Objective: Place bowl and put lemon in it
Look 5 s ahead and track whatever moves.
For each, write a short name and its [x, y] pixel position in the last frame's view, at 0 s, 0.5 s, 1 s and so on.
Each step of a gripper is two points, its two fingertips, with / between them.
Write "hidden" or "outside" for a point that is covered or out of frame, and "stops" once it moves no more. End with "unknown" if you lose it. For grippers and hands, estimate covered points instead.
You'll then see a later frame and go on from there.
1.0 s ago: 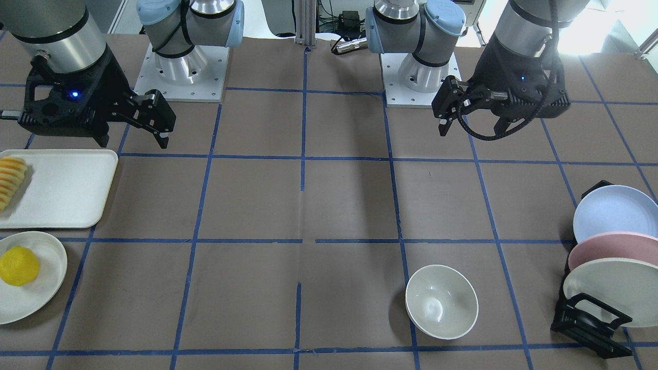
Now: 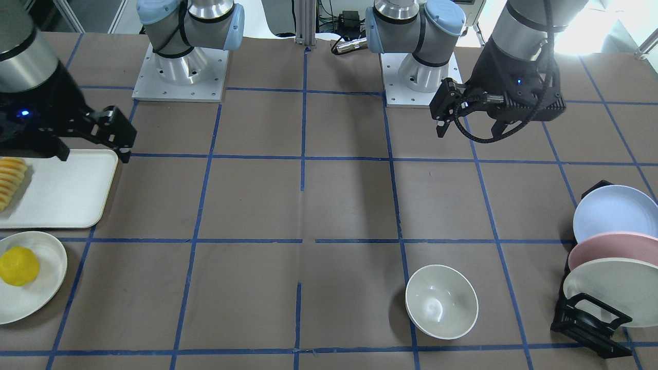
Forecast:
white bowl: [442, 301] [442, 301] [442, 301] [442, 301] [442, 301] [439, 300] [423, 296] [390, 282] [326, 252] [307, 244] [304, 244]
yellow lemon: [18, 266] [18, 266] [18, 266] [18, 266] [18, 266] [15, 268] [22, 255] [51, 243] [123, 232] [153, 227] [199, 228]
robot's left gripper: [491, 136]/[441, 135] [493, 171]/[444, 170] [509, 253]/[466, 254] [500, 293]/[459, 291] [480, 300]/[447, 298] [464, 304]/[460, 304] [465, 305]/[465, 305] [415, 286]/[415, 286] [355, 254]/[355, 254] [334, 248]/[334, 248] [340, 246]/[326, 246]
robot's right gripper: [127, 158]/[70, 155] [42, 197]/outside [25, 248]/outside [34, 265]/outside [46, 260]/[4, 273] [37, 260]/[9, 268] [29, 250]/outside [74, 236]/[41, 241] [148, 227]/[115, 229] [179, 223]/[147, 224] [213, 219]/[183, 219]

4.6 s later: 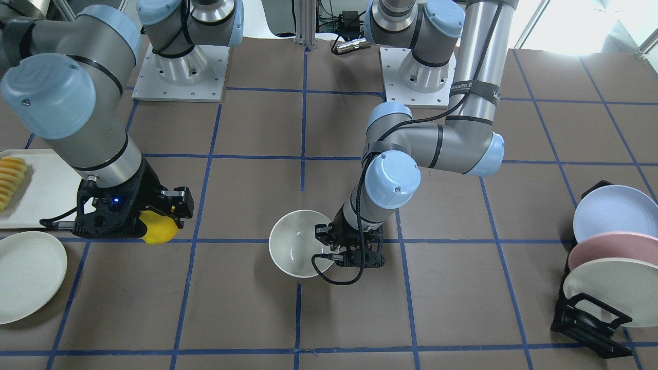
yellow lemon: [157, 226] [206, 229] [254, 231] [303, 234] [305, 247] [306, 255] [308, 250] stops
robot's left gripper: [333, 247]/[333, 247] [345, 246]/[325, 246] [405, 218]/[363, 216] [450, 169]/[404, 164] [454, 153]/[407, 148] [461, 149]/[413, 145] [470, 143]/[421, 139] stops
robot's right gripper: [183, 223]/[152, 223] [217, 219]/[187, 218] [263, 226]/[234, 225] [317, 230]/[291, 229] [317, 240]/[292, 238] [322, 238]/[282, 235] [281, 211]/[236, 208] [211, 148]/[161, 145] [199, 131]/[148, 130] stops

